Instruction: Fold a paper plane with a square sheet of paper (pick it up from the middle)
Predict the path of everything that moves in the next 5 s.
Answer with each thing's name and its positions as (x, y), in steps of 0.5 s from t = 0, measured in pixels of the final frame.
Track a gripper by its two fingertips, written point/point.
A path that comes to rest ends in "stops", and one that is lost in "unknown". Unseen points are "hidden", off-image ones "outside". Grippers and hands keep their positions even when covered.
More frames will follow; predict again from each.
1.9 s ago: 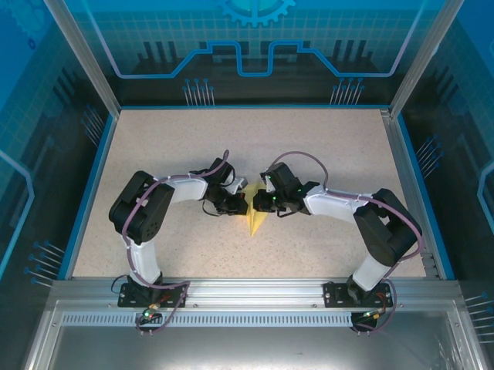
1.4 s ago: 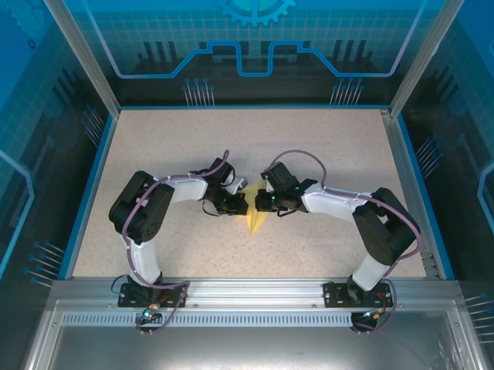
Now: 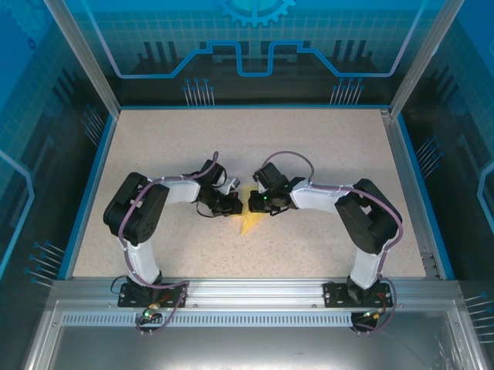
robot's left gripper: (242, 214)/(242, 214) (242, 213)/(242, 213) (242, 213)/(242, 213) (242, 211)/(242, 211) (240, 208)/(242, 207) (238, 221)/(244, 220) stops

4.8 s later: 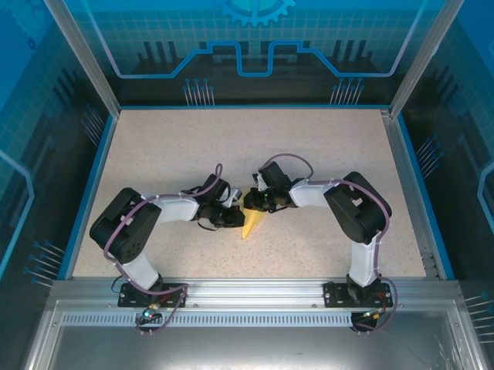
robot's left gripper: (242, 224)/(244, 224) (241, 218)/(243, 218) (244, 226)/(245, 226) (246, 227)/(247, 227) (248, 228)/(249, 228) (249, 227)/(250, 227) (249, 227)/(250, 227) (250, 231)/(251, 231) (252, 233)/(253, 233) stops
robot's right gripper: (245, 205)/(248, 206) (246, 206)/(248, 206) (246, 206)/(248, 206) (245, 206)/(248, 206) (248, 207)/(251, 208) (250, 212)/(252, 213) (252, 215)/(254, 215) stops

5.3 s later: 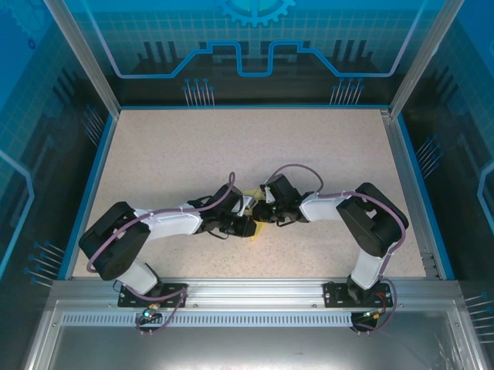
robot's left gripper: (253, 231)/(255, 231) (248, 213)/(250, 214) (249, 204)/(251, 204) (249, 206)/(250, 206) (249, 207)/(249, 207) (249, 207)/(249, 207) (250, 206)/(250, 206) (246, 205)/(250, 205) (238, 210)/(247, 210) (244, 216)/(249, 215) (245, 216)/(248, 215)
robot's right gripper: (254, 216)/(255, 216) (254, 216)/(255, 216) (254, 216)/(254, 216) (254, 216)/(254, 216) (255, 218)/(255, 218) (254, 220)/(254, 220) (258, 207)/(258, 207) stops

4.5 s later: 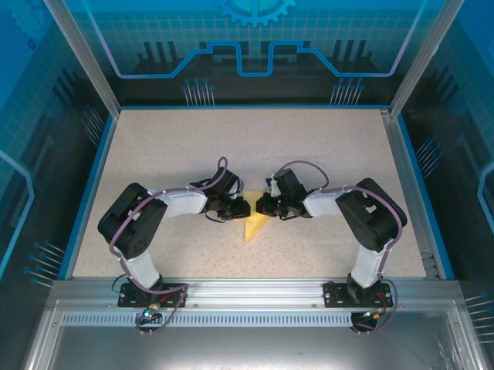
yellow folded paper: (255, 212) (257, 212) (258, 213) (260, 213) (260, 213) (262, 213) stops
robot's left gripper: (244, 216)/(249, 215) (245, 216)/(248, 215) (246, 214)/(252, 213) (248, 214)/(254, 213) (250, 218)/(253, 217) (253, 215)/(255, 215) stops
robot's right gripper: (256, 209)/(256, 209) (257, 209)/(257, 209) (258, 211)/(258, 211) (258, 211)/(258, 211) (258, 212)/(258, 212) (259, 210)/(259, 210) (262, 201)/(262, 201) (264, 197)/(264, 197) (270, 193)/(270, 193) (274, 186)/(274, 186) (264, 208)/(264, 208)

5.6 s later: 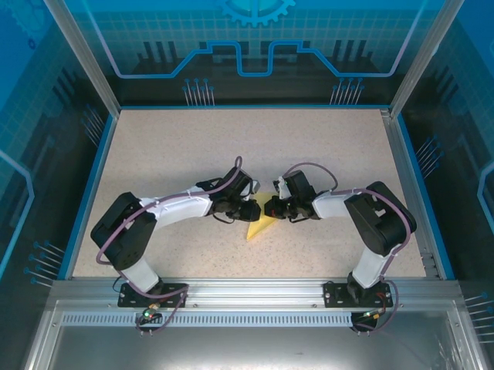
robot's left gripper: (254, 216)/(257, 217) (249, 231)/(252, 231) (245, 230)/(250, 230) (246, 231)/(249, 232) (249, 235)/(250, 235) (248, 234)/(251, 235) (245, 236)/(249, 236) (247, 238)/(247, 238) stops
robot's right gripper: (264, 212)/(264, 212) (263, 214)/(263, 214) (263, 215)/(263, 215) (263, 215)/(263, 215) (263, 215)/(263, 215) (263, 216)/(263, 216) (263, 216)/(263, 216) (263, 216)/(263, 216) (265, 217)/(265, 217) (256, 222)/(256, 222) (256, 227)/(256, 227)

